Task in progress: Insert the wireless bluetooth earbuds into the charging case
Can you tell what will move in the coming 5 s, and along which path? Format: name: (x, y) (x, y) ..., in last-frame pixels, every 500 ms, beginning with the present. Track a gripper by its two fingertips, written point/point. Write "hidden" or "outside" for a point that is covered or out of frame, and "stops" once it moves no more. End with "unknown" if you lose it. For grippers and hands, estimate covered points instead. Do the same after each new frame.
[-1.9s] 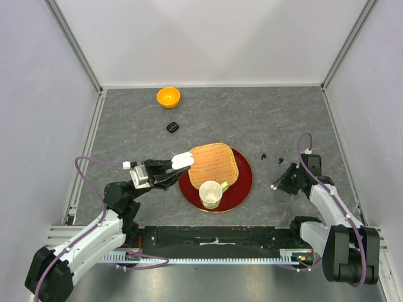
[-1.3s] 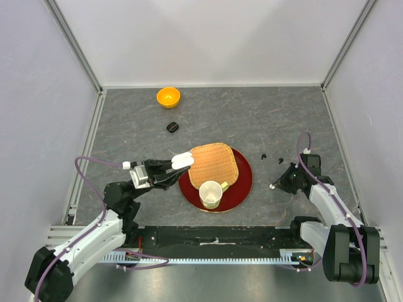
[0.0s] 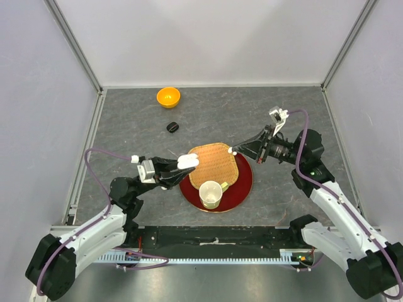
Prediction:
white charging case: (188, 162) (194, 163) (196, 163) (196, 164) (195, 164) (194, 163) (194, 163) (193, 161) (192, 160) (187, 163) (176, 169)
white earbud: (232, 151) (214, 161) (205, 164) (202, 162) (200, 162) (199, 163) (198, 163) (197, 161) (196, 159) (196, 160) hidden
robot's left gripper: (192, 161)/(194, 167) (199, 162)/(200, 169) (203, 165)/(203, 171) (202, 165)/(202, 171) (201, 164)/(202, 170) (200, 164)/(200, 171) (200, 164)/(200, 170) (199, 163)/(199, 169) (198, 161)/(199, 166) (193, 162)/(195, 168) (182, 168)/(184, 176)
robot's right gripper: (234, 147)/(234, 147) (212, 159)/(212, 159) (206, 161)/(206, 161) (203, 160)/(203, 160) (201, 161)/(201, 161) (201, 162)/(201, 162) (200, 161)/(200, 161) (199, 161)/(199, 160) (199, 169)/(201, 155) (215, 151)/(222, 134) (224, 113)/(232, 110)

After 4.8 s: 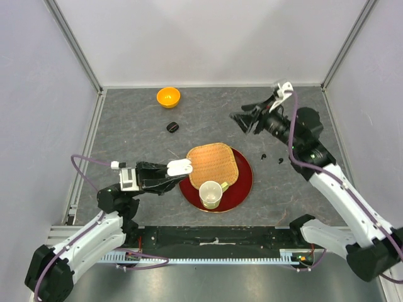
white charging case: (179, 167) (169, 172) (166, 173) stops
robot's left gripper: (186, 166)/(187, 174) (178, 169)/(179, 177) (173, 169)/(175, 177) stops
robot's right gripper: (230, 114)/(241, 107) (200, 134)/(207, 134) (169, 160)/(175, 161) (161, 170)/(169, 172) (165, 178)/(173, 180) (165, 182)/(170, 183) (165, 185)/(169, 187) (165, 186)/(169, 188) (165, 186)/(168, 187) stops

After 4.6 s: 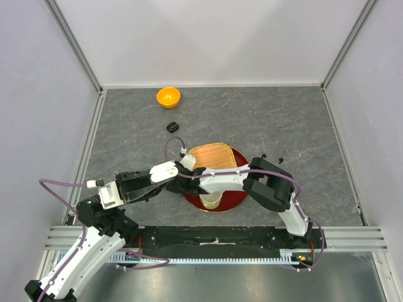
white charging case: (164, 172) (164, 172) (164, 172) (164, 171) (164, 171) (164, 171) (164, 170) (164, 169) (170, 166) (186, 162) (198, 163)
white earbud: hidden hidden hidden hidden hidden hidden hidden hidden (200, 138) (221, 138) (221, 155)
robot's left gripper: (171, 167)/(174, 175) (171, 167)/(174, 175) (171, 167)/(173, 175) (171, 167)/(173, 175) (171, 167)/(174, 175) (171, 166)/(174, 174) (171, 165)/(174, 173) (170, 164)/(173, 172) (173, 161)/(176, 168) (192, 162)/(194, 169) (202, 164)/(202, 170)
robot's right gripper: (165, 185)/(166, 186) (164, 184)/(167, 185) (163, 184)/(166, 185) (162, 183)/(165, 184) (162, 183)/(165, 184) (163, 183)/(163, 183) (167, 181)/(167, 181) (173, 161)/(173, 161) (205, 138)/(205, 138) (225, 137)/(225, 137) (227, 156)/(227, 156)

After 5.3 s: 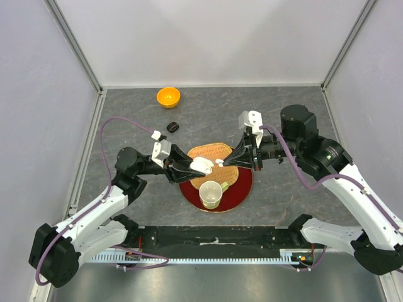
white charging case: (201, 165) (202, 170) (203, 175) (203, 175) (203, 175) (201, 173) (201, 172) (203, 169) (201, 158) (199, 147) (198, 148)
white earbud: (219, 162) (211, 167) (203, 172) (202, 173) (202, 173) (200, 172) (198, 170) hidden hidden hidden hidden
robot's left gripper: (205, 167)/(205, 174) (208, 170)/(207, 176) (208, 177)/(206, 183) (207, 177)/(205, 183) (208, 178)/(206, 184) (207, 176)/(205, 182) (207, 171)/(206, 177) (206, 172)/(205, 179) (207, 154)/(208, 160) (203, 147)/(205, 152) (202, 147)/(205, 152)
robot's right gripper: (223, 162)/(223, 162) (208, 173)/(208, 173) (203, 172)/(203, 172) (204, 171)/(204, 171) (203, 173)/(203, 173) (201, 171)/(201, 171) (200, 176)/(200, 163) (204, 159)/(209, 142) (212, 120)/(230, 112) (213, 125)/(232, 122) (202, 133)/(220, 127)

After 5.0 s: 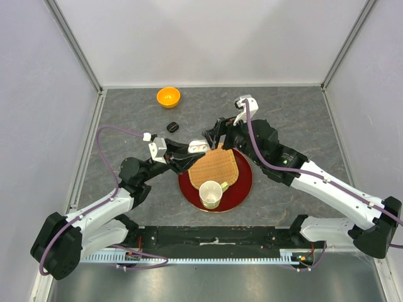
white charging case: (198, 147) (198, 152) (177, 138) (169, 137) (169, 146) (170, 156) (170, 159) stops
robot's left gripper: (202, 147)/(205, 152) (203, 149)/(205, 154) (188, 138)/(192, 140) (170, 148)/(173, 148) (171, 158)/(174, 156) (171, 160)/(174, 159) (167, 162)/(173, 158) (156, 156)/(167, 153) (153, 137)/(168, 139) (158, 111)/(173, 119) (162, 118)/(174, 124)
robot's right gripper: (204, 131)/(221, 126) (200, 144)/(215, 135) (225, 135)/(246, 131) (232, 132)/(252, 129) (230, 132)/(251, 130) (229, 132)/(250, 130) (230, 132)/(251, 130) (231, 131)/(252, 129) (233, 130)/(255, 128) (239, 128)/(260, 126) (242, 126)/(263, 126)

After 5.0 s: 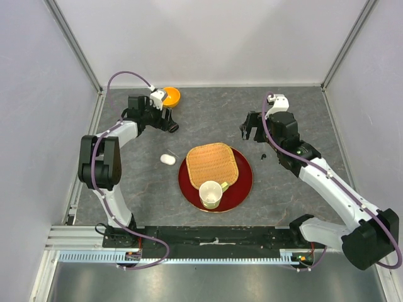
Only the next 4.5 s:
black charging case: (173, 127) (173, 127) (173, 127) (173, 127) (175, 130) (180, 136) (186, 143) (190, 146) (194, 148) (198, 148)
robot's left gripper: (162, 117)/(174, 123) (166, 123)/(178, 130) (167, 125)/(177, 132) (168, 125)/(177, 131) (170, 129)/(176, 134) (174, 125)/(182, 133) (184, 139)/(192, 148) (188, 142)/(196, 151) (194, 148)/(200, 159) (199, 143)/(205, 154)
robot's right gripper: (242, 126)/(263, 126) (241, 126)/(262, 125) (241, 126)/(261, 125) (241, 126)/(261, 125) (240, 126)/(260, 125) (235, 124)/(253, 124) (215, 141)/(226, 137) (201, 146)/(211, 142) (193, 149)/(199, 148) (197, 147)/(206, 144)

